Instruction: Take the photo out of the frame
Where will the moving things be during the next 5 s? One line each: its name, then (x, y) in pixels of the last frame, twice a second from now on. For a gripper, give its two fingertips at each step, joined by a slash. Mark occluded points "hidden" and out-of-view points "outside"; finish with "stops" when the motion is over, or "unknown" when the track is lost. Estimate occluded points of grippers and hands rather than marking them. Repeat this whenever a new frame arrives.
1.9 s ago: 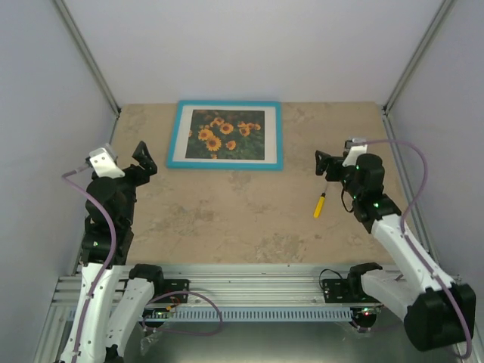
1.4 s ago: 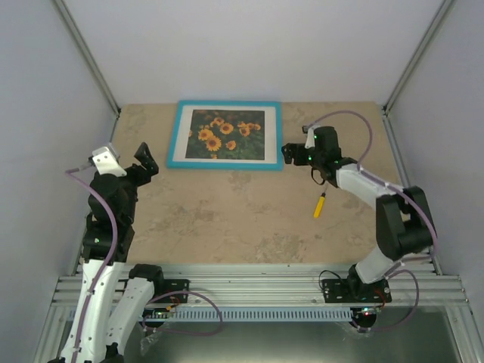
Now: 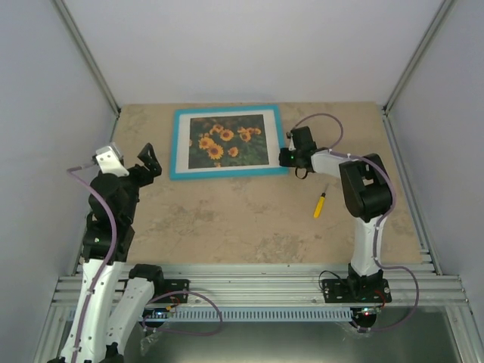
turquoise picture frame with sunflower photo: (228, 141) (243, 153) (252, 158) (251, 159) (251, 159) (251, 159) (249, 159) (245, 159) (242, 157) stops
robot's left gripper: (121, 156)/(150, 145) (150, 161)/(176, 150) (170, 174)/(194, 165) (177, 176)/(200, 172) (185, 175)/(197, 174) (192, 175)/(197, 175) (190, 175)/(195, 175) (184, 171)/(189, 171) (182, 168)/(187, 168) stops
robot's right gripper: (280, 158)/(285, 158) (298, 169)/(302, 169) (306, 175)/(312, 175) (297, 167)/(307, 167) (286, 170)/(297, 168) (278, 173)/(290, 169) (257, 184)/(272, 173) (241, 206)/(253, 185) (241, 205)/(248, 185) (235, 193)/(239, 178) (235, 186)/(237, 180)

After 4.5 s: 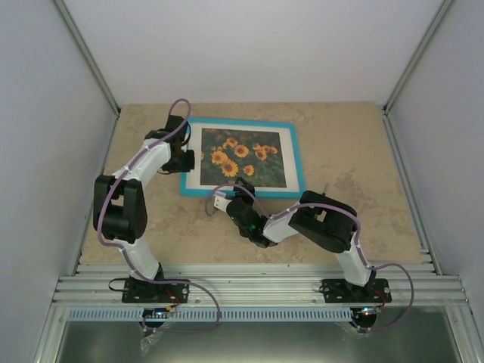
turquoise picture frame with sunflower photo: (242, 157) (242, 157) (243, 155) (245, 150) (247, 140) (245, 130) (237, 154) (241, 175) (245, 185) (245, 189) (243, 191)
robot's left gripper: (181, 168)/(186, 168) (180, 167)/(185, 167) (175, 160)/(183, 159) (132, 140)/(152, 130) (126, 135)/(152, 123) (127, 137)/(154, 125) (137, 139)/(162, 129) (161, 160)/(181, 149) (179, 184)/(201, 175) (188, 190)/(204, 186) (193, 191)/(200, 189)
robot's right gripper: (235, 192)/(238, 178) (236, 186)/(237, 181) (236, 179)/(236, 175) (238, 171)/(239, 166) (239, 144)/(244, 139) (251, 116)/(257, 113) (263, 132)/(266, 132) (274, 155)/(277, 157) (278, 166)/(280, 168) (276, 170)/(278, 172) (275, 172)/(278, 175)

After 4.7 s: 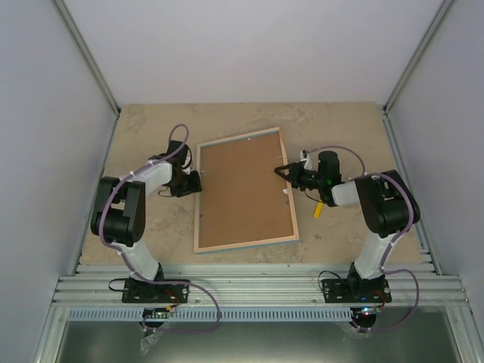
yellow-handled screwdriver: (321, 203) (321, 203) (321, 203) (321, 203) (321, 203) (321, 203) (322, 203) (321, 203) (295, 194) (256, 178) (240, 176)
robot's left gripper: (190, 192)/(201, 189) (195, 190)/(198, 189) (192, 190)/(195, 189) (190, 189)/(194, 189) (176, 170)/(194, 167) (139, 161)/(170, 153) (136, 161)/(166, 153) (148, 158)/(177, 153) (169, 159)/(193, 157) (201, 173)/(219, 169) (224, 179)/(239, 175)
robot's right gripper: (276, 171)/(277, 173) (274, 174)/(279, 178) (275, 176)/(283, 180) (279, 174)/(291, 177) (292, 169)/(312, 171) (308, 177)/(333, 182) (315, 200)/(326, 203) (318, 206)/(322, 207) (296, 191)/(300, 190) (256, 185)/(260, 183) (240, 184)/(244, 181)

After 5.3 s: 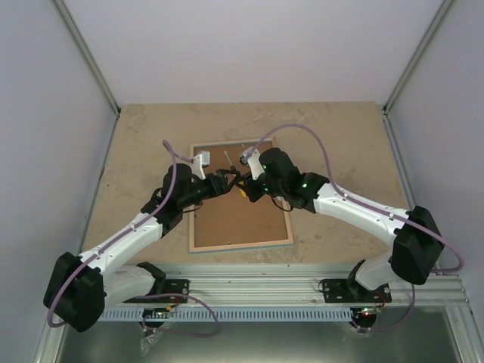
yellow-handled screwdriver: (237, 177) (237, 179) (234, 178) (234, 175) (234, 173) (234, 170) (239, 173) (250, 177) (253, 178) (252, 177) (248, 182)
robot's left gripper: (227, 178)/(240, 174) (236, 172)/(238, 171) (232, 170)/(234, 168) (231, 164)/(232, 163) (233, 166)/(234, 164) (233, 167)/(233, 165) (225, 173)/(230, 166) (188, 170)/(207, 162) (179, 184)/(197, 182) (191, 189)/(196, 188) (201, 186)/(205, 186)
robot's right gripper: (236, 182)/(239, 180) (235, 184)/(238, 181) (238, 181)/(247, 172) (238, 190)/(249, 173) (234, 183)/(241, 172) (235, 175)/(238, 171) (245, 170)/(248, 167) (252, 179)/(255, 176) (256, 182)/(259, 178) (255, 182)/(257, 179) (253, 184)/(255, 181)

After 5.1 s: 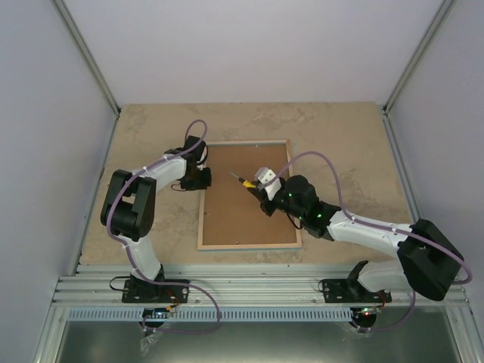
yellow-handled screwdriver: (247, 183) (234, 207) (228, 219) (225, 221) (225, 218) (226, 216) (229, 211) (233, 201) (235, 190) (233, 184) (230, 185)
robot's left gripper: (202, 186)/(205, 186) (202, 186)/(206, 186) (203, 187)/(206, 186) (203, 187)/(207, 186) (203, 187)/(207, 186) (204, 187)/(208, 186) (204, 187)/(208, 186) (208, 187)/(211, 187) (211, 190)/(214, 189) stops
robot's right gripper: (249, 188)/(251, 184) (236, 210)/(238, 206) (231, 225)/(232, 221) (227, 224)/(228, 220) (227, 221)/(228, 218) (227, 218)/(230, 215) (228, 217)/(231, 214) (237, 204)/(240, 201) (237, 192)/(240, 189) (234, 187)/(237, 185) (232, 188)/(234, 186)

